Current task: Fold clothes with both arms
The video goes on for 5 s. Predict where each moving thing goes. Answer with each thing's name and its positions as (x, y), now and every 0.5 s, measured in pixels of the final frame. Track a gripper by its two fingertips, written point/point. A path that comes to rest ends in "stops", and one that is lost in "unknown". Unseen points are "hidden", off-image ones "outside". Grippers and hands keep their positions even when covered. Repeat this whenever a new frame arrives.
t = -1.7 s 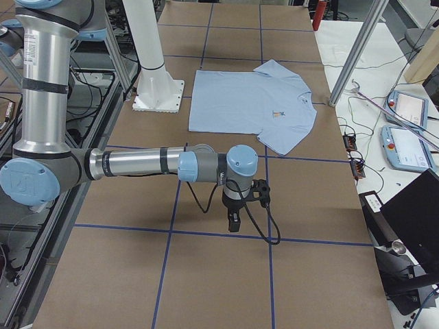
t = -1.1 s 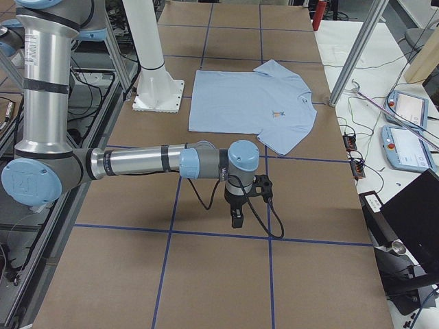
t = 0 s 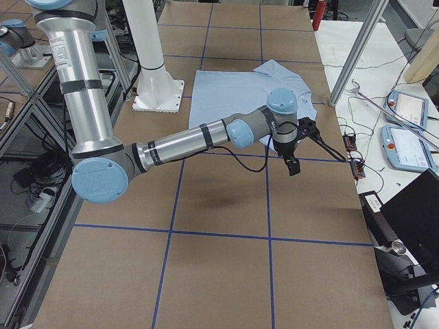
robot's right gripper: (281, 157)/(292, 175) (298, 141)/(302, 157) (292, 139)/(294, 152) (288, 143)/(289, 154) (287, 144)/(288, 156) (285, 144)/(286, 154) (285, 147)/(285, 149) (283, 148)/(283, 148) (283, 147)/(283, 150) (282, 146)/(283, 154) (282, 150)/(283, 157)

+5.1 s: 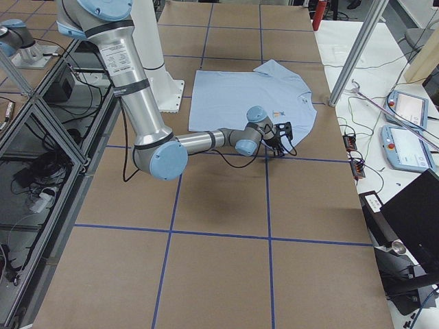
robot's left gripper: outside outside outside outside outside outside (278, 7)/(273, 12) (280, 32)/(280, 37) (282, 48)/(282, 52) (278, 57)/(278, 60) (276, 58)/(276, 62)
robot's right gripper: (282, 150)/(283, 157) (286, 148)/(286, 148) (287, 121)/(287, 121) (283, 111)/(283, 111) (278, 109)/(278, 109) (283, 92)/(283, 101) (301, 86)/(303, 99) (312, 101)/(318, 117) (312, 105)/(318, 121) stops

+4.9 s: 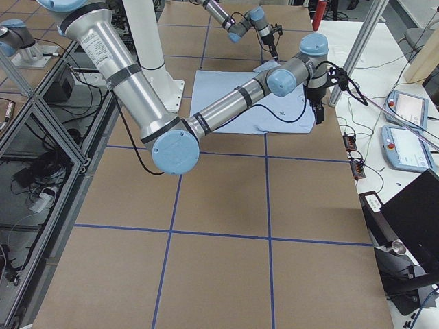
robot's left gripper: (277, 58)/(277, 61) (275, 59)/(275, 62) (274, 59)/(274, 63) (273, 61)/(273, 64) (273, 63)/(273, 63) (273, 63)/(273, 63) (270, 75)/(270, 75) (273, 81)/(274, 81) (276, 82)/(277, 84) (268, 70)/(268, 76) (241, 58)/(239, 62)
robot's right gripper: (312, 107)/(318, 123) (312, 108)/(317, 125) (311, 109)/(317, 125) (311, 110)/(317, 126) (311, 110)/(316, 127) (310, 110)/(316, 126) (308, 109)/(314, 126) (307, 109)/(312, 126) (305, 110)/(311, 126) (285, 111)/(289, 128) (240, 105)/(238, 121)

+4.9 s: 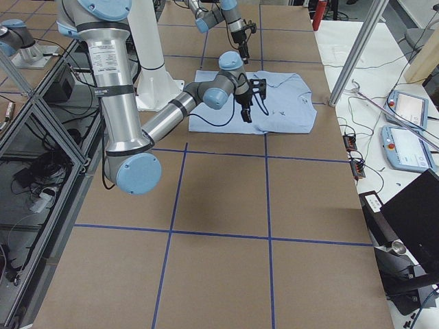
robot's left gripper: (249, 60)/(247, 65) (217, 59)/(216, 63) (194, 67)/(194, 71) (193, 70)/(194, 74) (198, 69)/(198, 73) (200, 70)/(200, 74) (199, 71)/(200, 75) (199, 72)/(199, 76) (199, 72)/(199, 76) (200, 74)/(200, 74) (201, 72)/(201, 72)
robot's right gripper: (253, 107)/(252, 122) (211, 105)/(206, 120) (193, 107)/(189, 121) (193, 105)/(188, 121) (193, 106)/(188, 121) (193, 106)/(188, 122) (193, 107)/(189, 123) (193, 107)/(189, 123) (193, 107)/(189, 123) (194, 109)/(189, 124) (195, 114)/(191, 127)

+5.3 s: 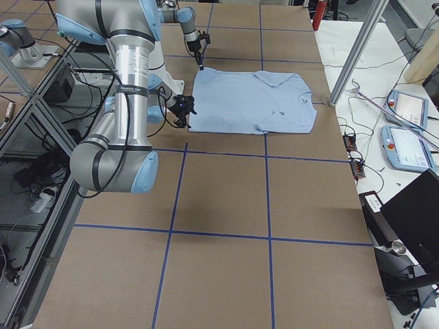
light blue T-shirt: (251, 103) (251, 103) (251, 103) (251, 103) (251, 103) (251, 103) (251, 103) (251, 102) (245, 99) (243, 97) (251, 99)
robot's left gripper: (202, 70)/(202, 71) (204, 69)/(204, 69) (205, 68)/(205, 68) (205, 68)/(205, 68) (206, 68)/(206, 68) (206, 68)/(206, 68) (206, 68)/(206, 68) (206, 68)/(206, 68) (199, 54)/(199, 54) (203, 39)/(203, 39) (237, 41)/(237, 41)
robot's right gripper: (196, 115)/(190, 128) (196, 117)/(191, 128) (195, 122)/(190, 131) (194, 122)/(190, 130) (195, 123)/(191, 131) (195, 124)/(191, 132) (194, 126)/(192, 131) (193, 127)/(193, 127) (187, 102)/(187, 103) (197, 82)/(197, 82) (231, 85)/(231, 85)

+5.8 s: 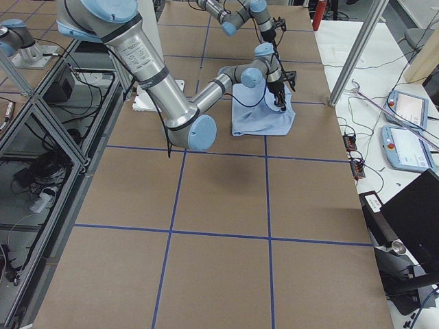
light blue T-shirt: (263, 103) (263, 103) (263, 104) (263, 104) (263, 104) (263, 104) (263, 104) (263, 104) (267, 97) (274, 84) (279, 73)
robot's left gripper: (277, 58)/(277, 58) (282, 66)/(282, 66) (280, 69)/(280, 69) (280, 66)/(280, 70) (257, 61)/(255, 68) (243, 69)/(241, 74) (241, 70)/(240, 76) (238, 75)/(238, 76) (246, 68)/(246, 68) (279, 50)/(279, 50) (299, 49)/(299, 49)
robot's right gripper: (284, 110)/(284, 110) (288, 121)/(288, 122) (291, 120)/(291, 120) (290, 120)/(289, 124) (286, 113)/(286, 124) stops

